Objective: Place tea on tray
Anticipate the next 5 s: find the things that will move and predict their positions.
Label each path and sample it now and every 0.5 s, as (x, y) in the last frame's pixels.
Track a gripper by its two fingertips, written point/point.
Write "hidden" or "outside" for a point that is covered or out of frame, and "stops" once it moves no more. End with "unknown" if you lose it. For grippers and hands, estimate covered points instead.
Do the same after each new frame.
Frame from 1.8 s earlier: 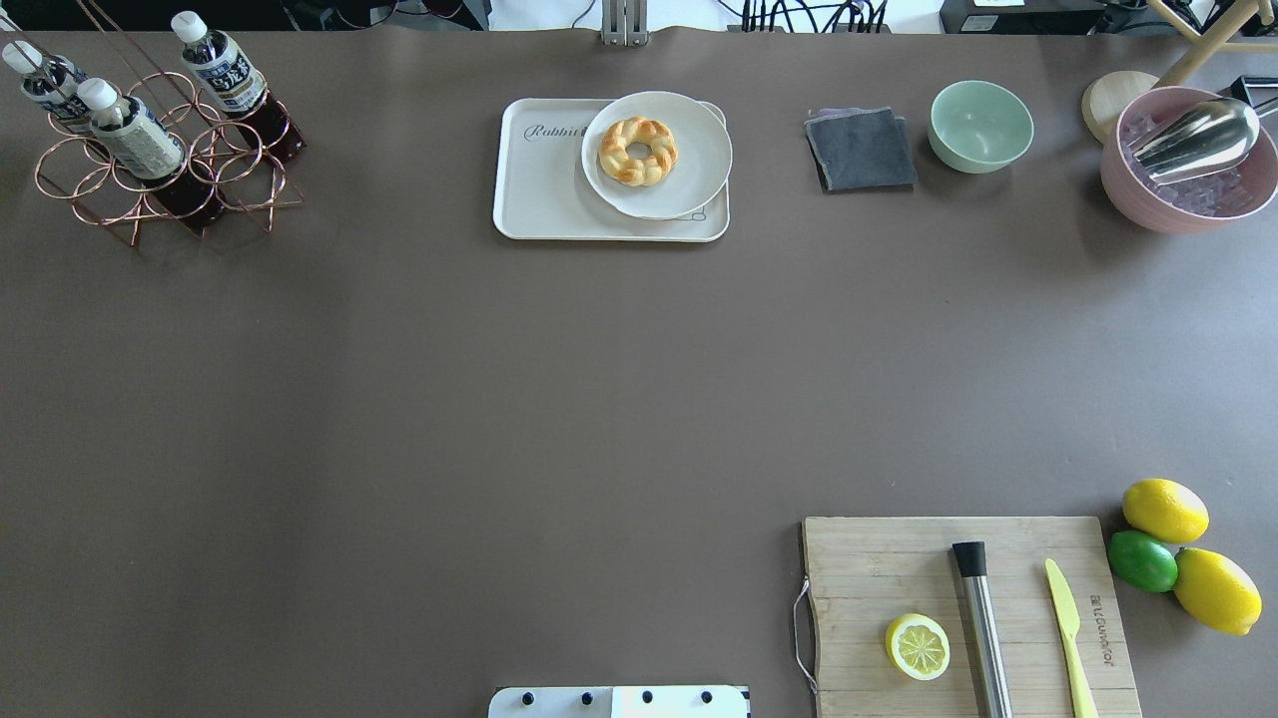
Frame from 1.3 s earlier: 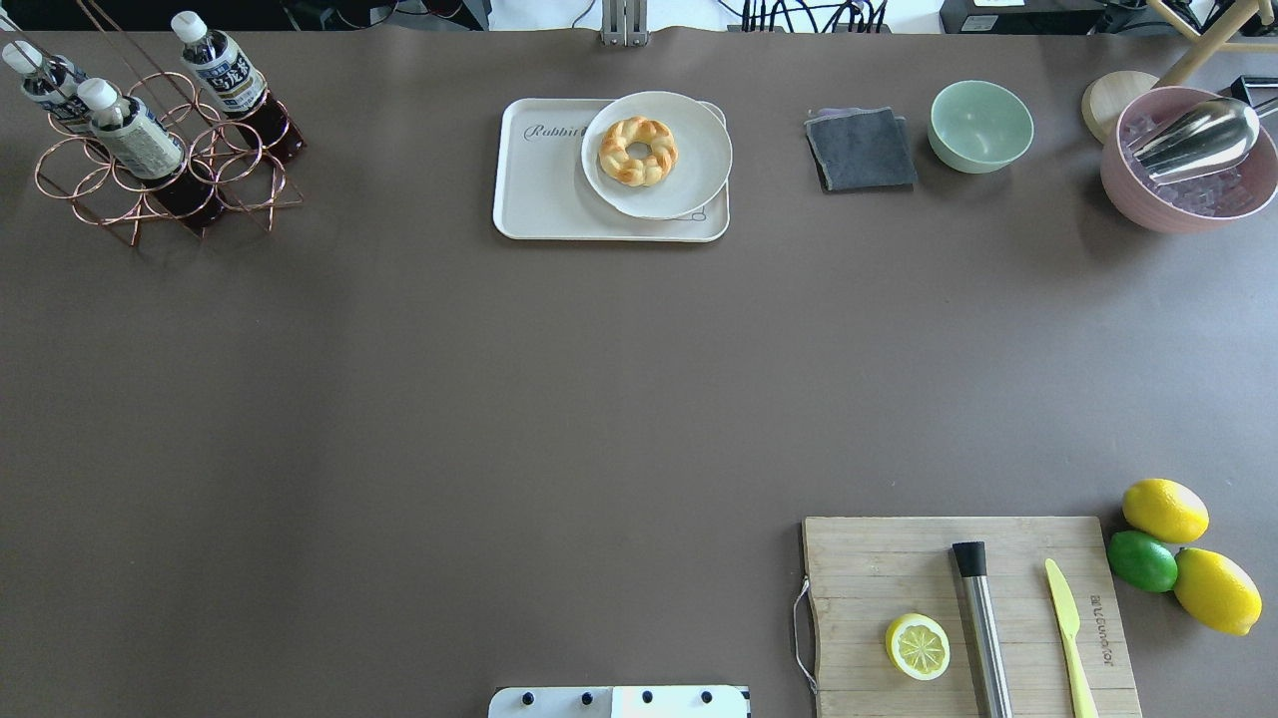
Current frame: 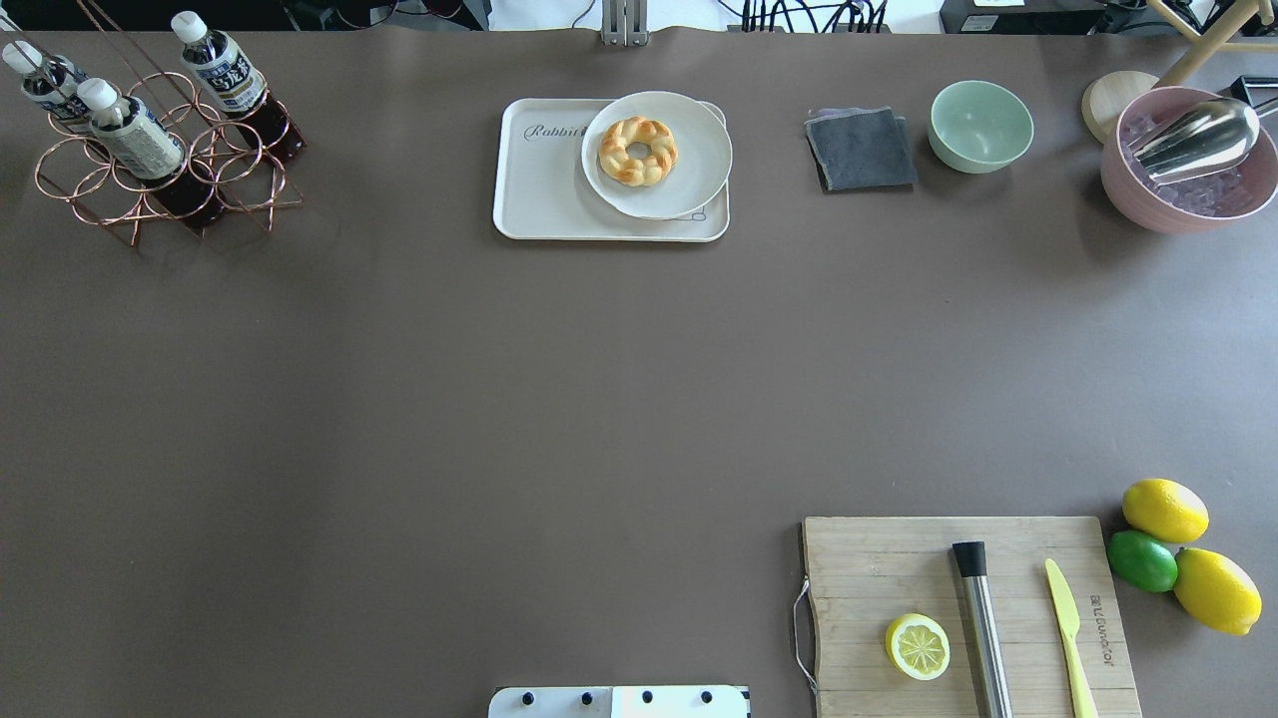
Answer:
robot's left gripper: outside outside outside outside outside outside (5, 129)/(83, 136) (62, 93)/(131, 100) (71, 84)/(132, 92) (80, 86)/(114, 93) (74, 80)/(103, 86)

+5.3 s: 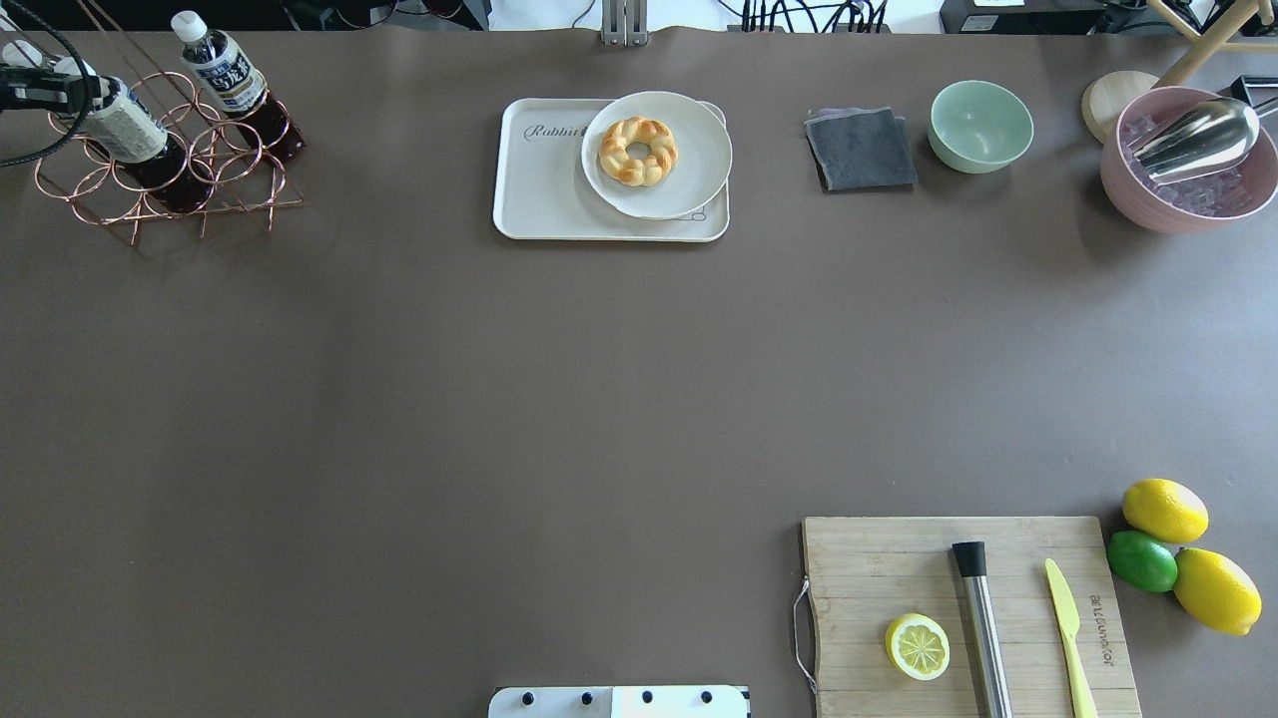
dark tea bottle with white cap: (136, 144) (75, 98) (163, 117) (260, 140) (442, 203) (560, 262) (591, 306) (609, 342) (619, 363) stops
robot's left gripper: (56, 65)/(85, 71) outside outside (108, 30)/(136, 35) (391, 132)/(417, 149) (524, 202)/(551, 221) (569, 258)/(595, 279) (592, 312)/(617, 333) (605, 326)/(630, 346) (594, 316)/(637, 352) (576, 294)/(651, 356)

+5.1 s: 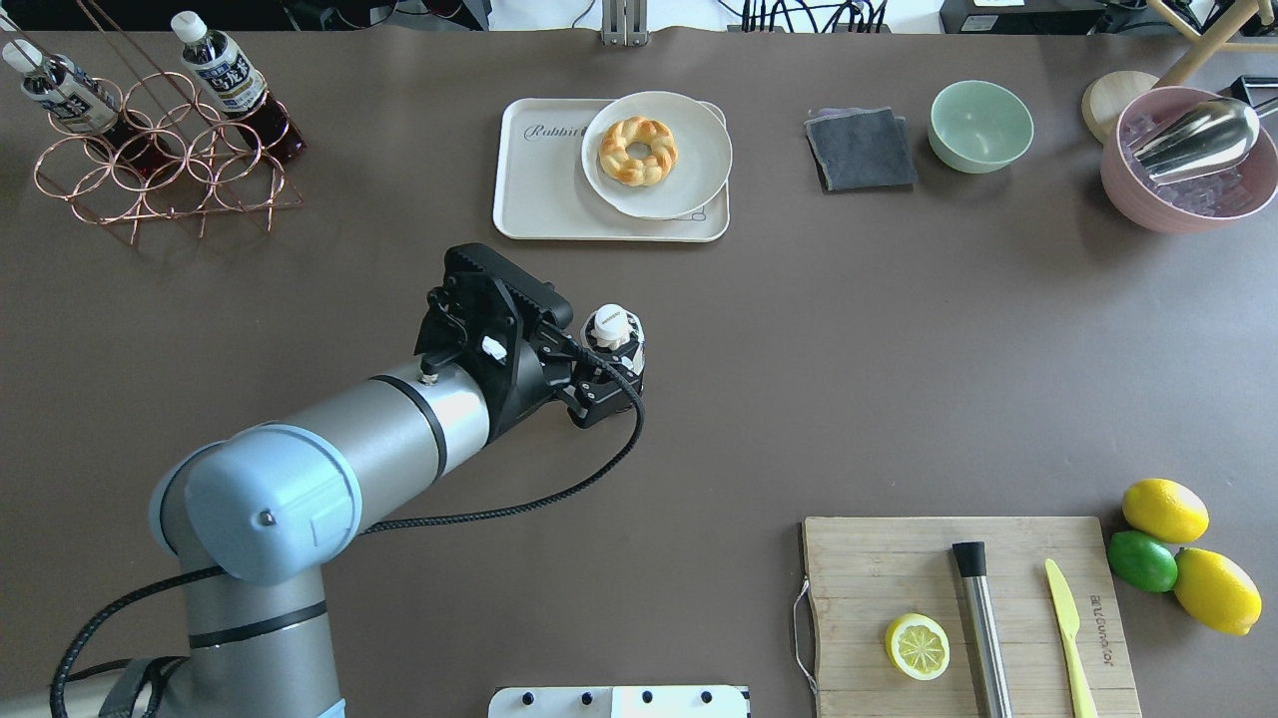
robot's left gripper: (558, 290)/(636, 347) (336, 203)/(406, 234) (149, 168)/(215, 197) outside/(24, 219) outside outside stops
robot's right gripper: outside outside outside (1121, 195)/(1193, 167) (834, 222)/(907, 192) (657, 327)/(739, 289) (583, 373)/(667, 332) (581, 341)/(664, 303) (562, 331)/(642, 295) (571, 327)/(642, 295) (573, 327)/(641, 297)

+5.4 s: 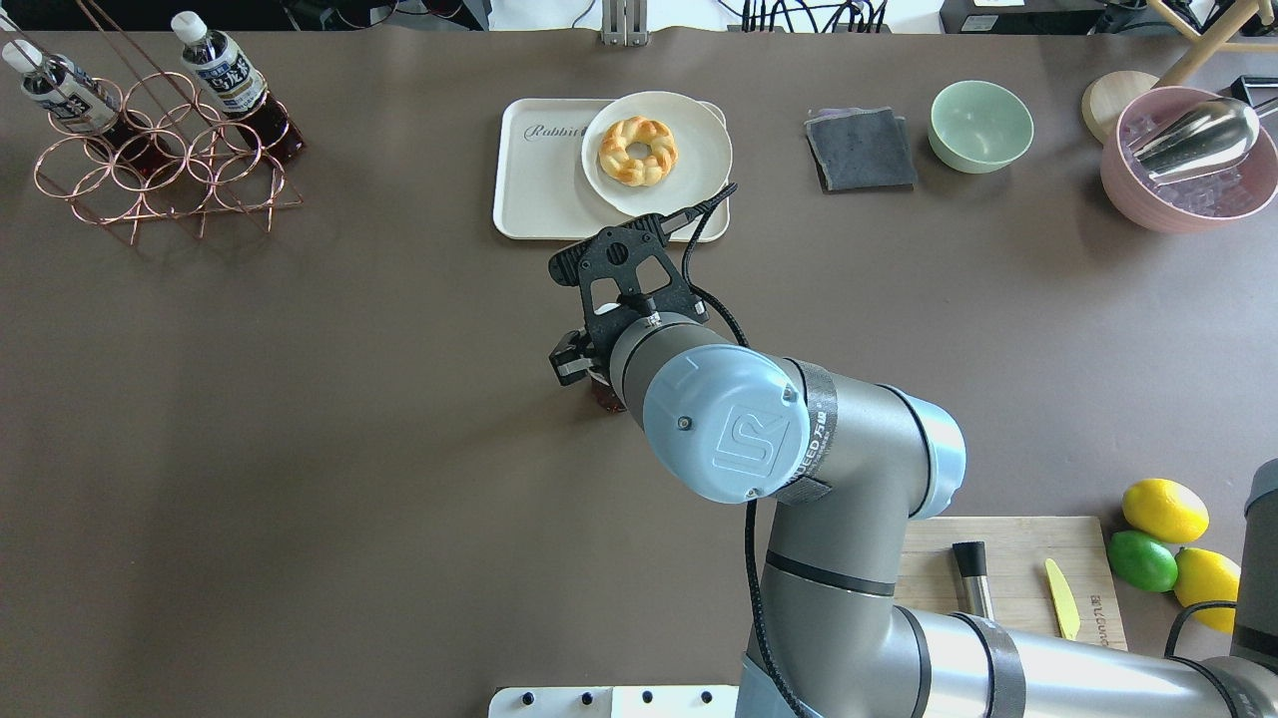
dark tea bottle with white cap: (613, 359) (586, 300) (558, 241) (532, 175) (518, 118) (525, 113) (534, 127) stops
robot's right gripper: (585, 321)/(621, 304) (565, 289)/(597, 276) (532, 164)/(568, 154) (488, 70)/(523, 66) (484, 33)/(517, 30) (497, 38)/(528, 35) (513, 57)/(542, 54) (512, 63)/(542, 59) (465, 55)/(545, 47) (470, 6)/(564, 2) (758, 67)/(855, 60)

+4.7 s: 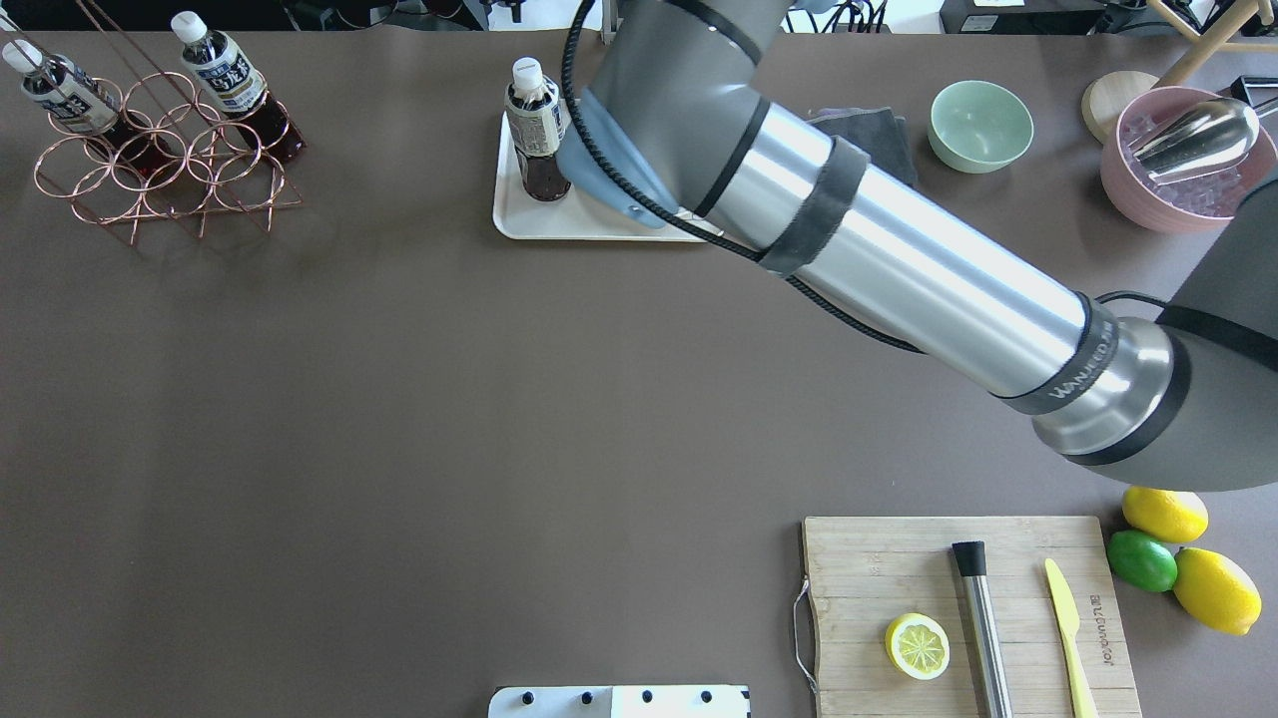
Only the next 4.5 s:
robot's right gripper: (573, 14)/(671, 9) (918, 128)/(1014, 120) (1271, 260)/outside outside outside stops

